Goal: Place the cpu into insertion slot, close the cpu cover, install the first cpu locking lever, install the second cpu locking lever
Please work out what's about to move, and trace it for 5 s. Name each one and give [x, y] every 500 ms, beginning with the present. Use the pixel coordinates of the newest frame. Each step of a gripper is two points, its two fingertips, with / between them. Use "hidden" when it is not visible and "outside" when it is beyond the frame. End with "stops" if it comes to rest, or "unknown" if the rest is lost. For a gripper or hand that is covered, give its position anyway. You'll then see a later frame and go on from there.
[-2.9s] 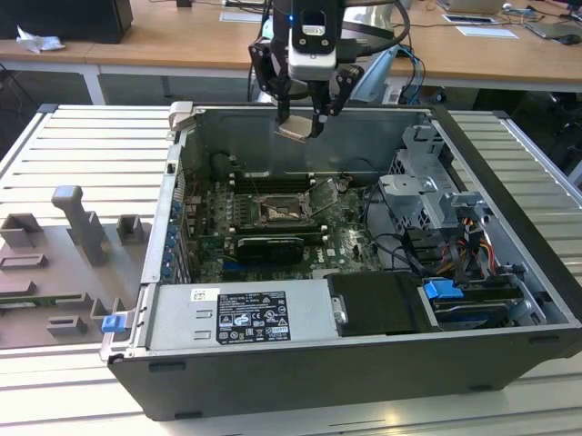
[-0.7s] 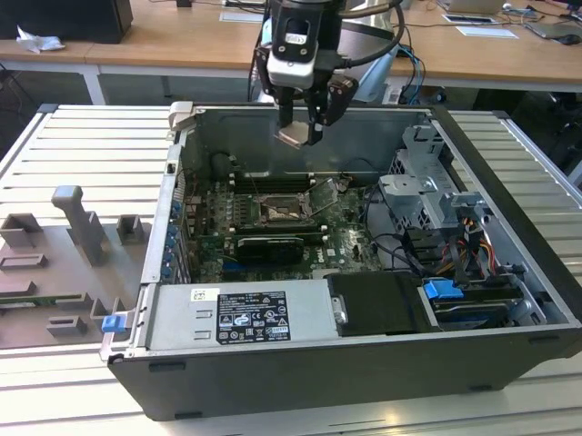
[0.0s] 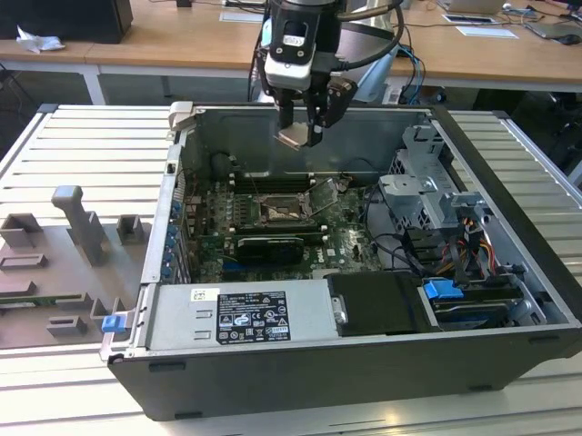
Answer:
gripper: [311, 147]/[288, 132] [311, 148]/[288, 133] [311, 149]/[289, 134] [310, 150]/[289, 134] [310, 152]/[290, 135] [310, 153]/[291, 136] [309, 155]/[292, 137] [309, 156]/[291, 138] stops

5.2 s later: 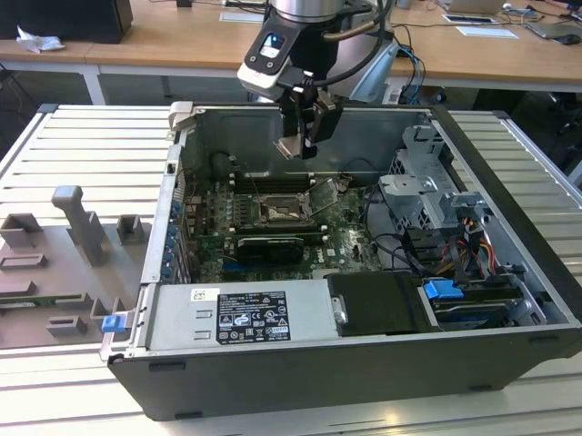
silver CPU chip: [293, 146] [293, 148] [292, 149] [292, 150] [292, 151] [292, 152] [292, 154] [292, 156] [292, 157] [292, 161] [292, 165]
gripper: [306, 160]/[291, 141] [306, 161]/[291, 142] [305, 162]/[292, 143] [305, 163]/[293, 144] [304, 165]/[294, 145] [304, 166]/[295, 146] [303, 168]/[295, 149] [303, 169]/[295, 150] [303, 171]/[296, 151] [302, 174]/[297, 154] [300, 179]/[297, 159]

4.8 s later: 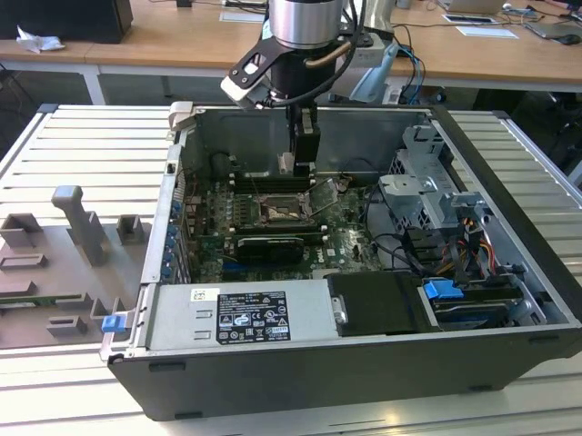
silver CPU chip: [292, 163] [292, 167] [292, 172] [291, 176] [290, 180] [289, 185] [288, 188] [288, 189] [288, 191] [288, 193] [288, 196]
gripper: [301, 177]/[297, 157] [300, 182]/[297, 162] [300, 186]/[296, 166] [299, 191]/[296, 171] [297, 197]/[294, 177] [296, 201]/[294, 181] [296, 202]/[293, 182] [296, 203]/[293, 183] [296, 204]/[293, 184] [296, 206]/[293, 187] [295, 210]/[292, 190]

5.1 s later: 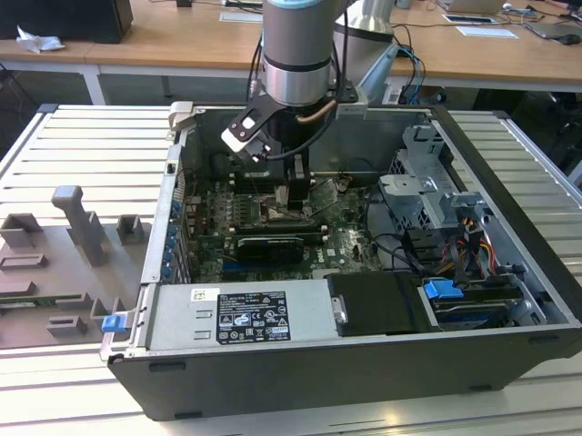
silver CPU chip: [287, 196] [286, 198] [285, 199] [283, 201] [282, 203] stops
gripper: [295, 210]/[292, 190] [294, 211]/[291, 191] [292, 212]/[290, 192] [290, 212]/[287, 193] [288, 215]/[285, 196] [287, 217]/[285, 199] stops

